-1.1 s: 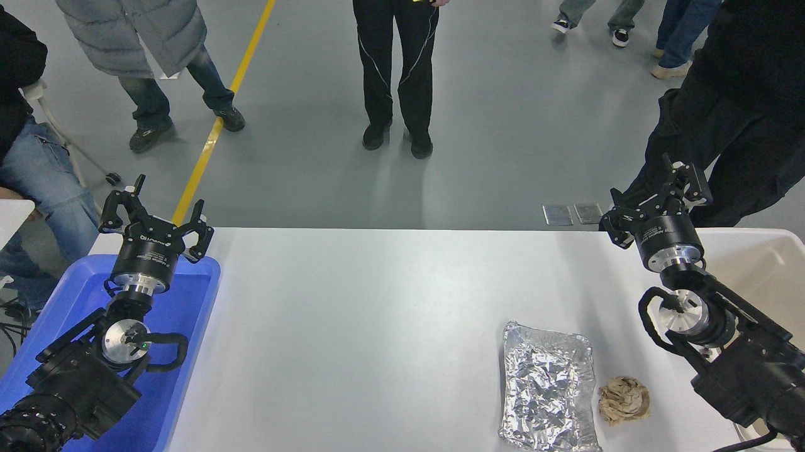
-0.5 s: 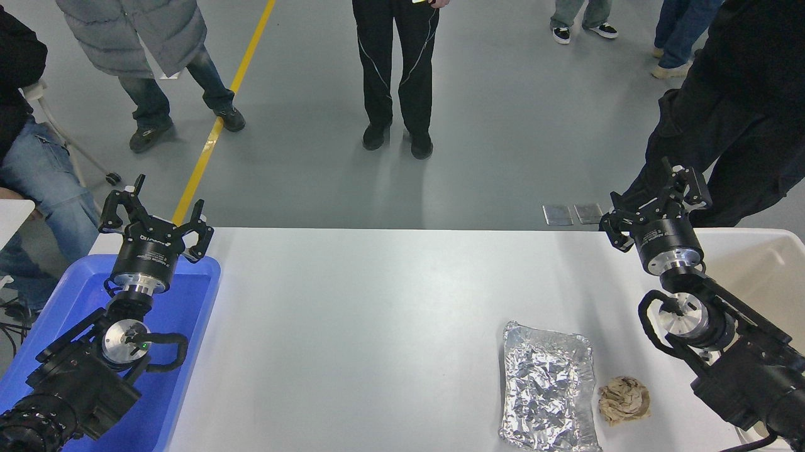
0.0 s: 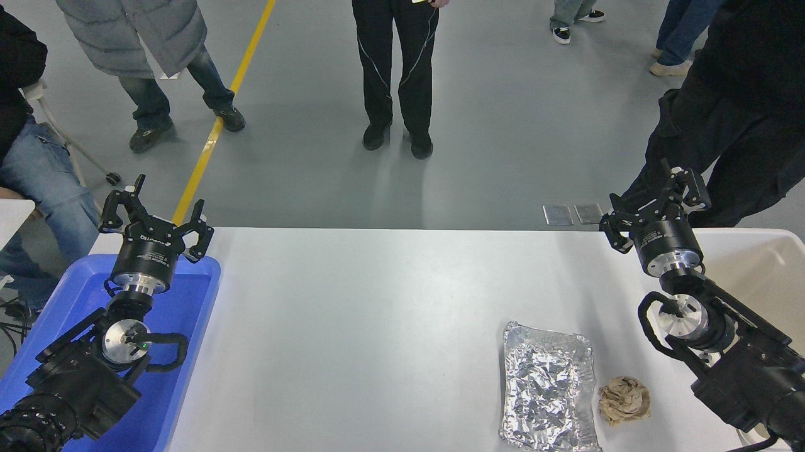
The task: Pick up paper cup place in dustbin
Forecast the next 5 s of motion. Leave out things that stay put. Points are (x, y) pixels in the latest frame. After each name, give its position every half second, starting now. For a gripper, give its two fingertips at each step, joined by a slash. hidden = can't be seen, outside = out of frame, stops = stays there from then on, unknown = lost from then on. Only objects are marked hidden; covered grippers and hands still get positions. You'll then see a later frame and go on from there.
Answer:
robot's right gripper: (662, 163)/(615, 195) (660, 166)/(633, 211) (635, 183)/(652, 225) (622, 205)/(671, 232) (639, 198)/(706, 201) (667, 155)/(743, 160) (680, 183)/(747, 201) (693, 232)/(755, 245) (686, 280)/(743, 295) (700, 291)/(756, 308) (699, 293)/(743, 309)

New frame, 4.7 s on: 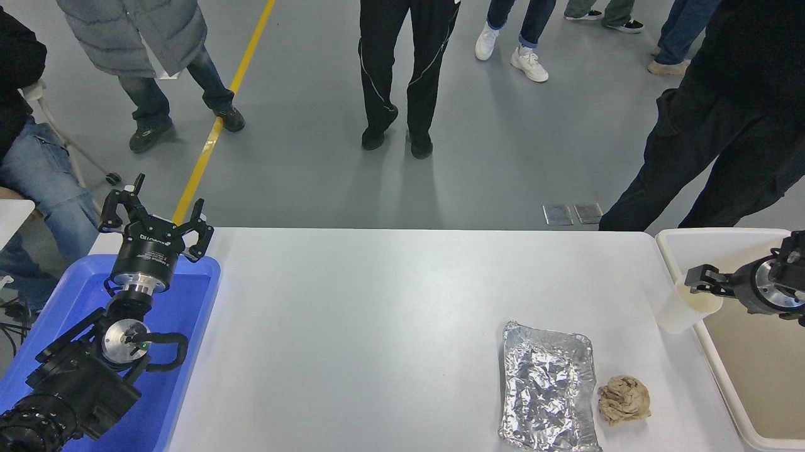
white paper cup: (689, 304) (689, 304) (681, 304) (673, 295) (673, 243) (697, 192) (772, 217) hidden hidden (792, 343) (762, 382)
robot's right gripper: (700, 291)/(752, 309) (699, 295)/(734, 308) (710, 309)/(710, 309) (703, 305)/(703, 305) (707, 251)/(707, 251) (733, 187)/(733, 187) outside outside outside outside outside

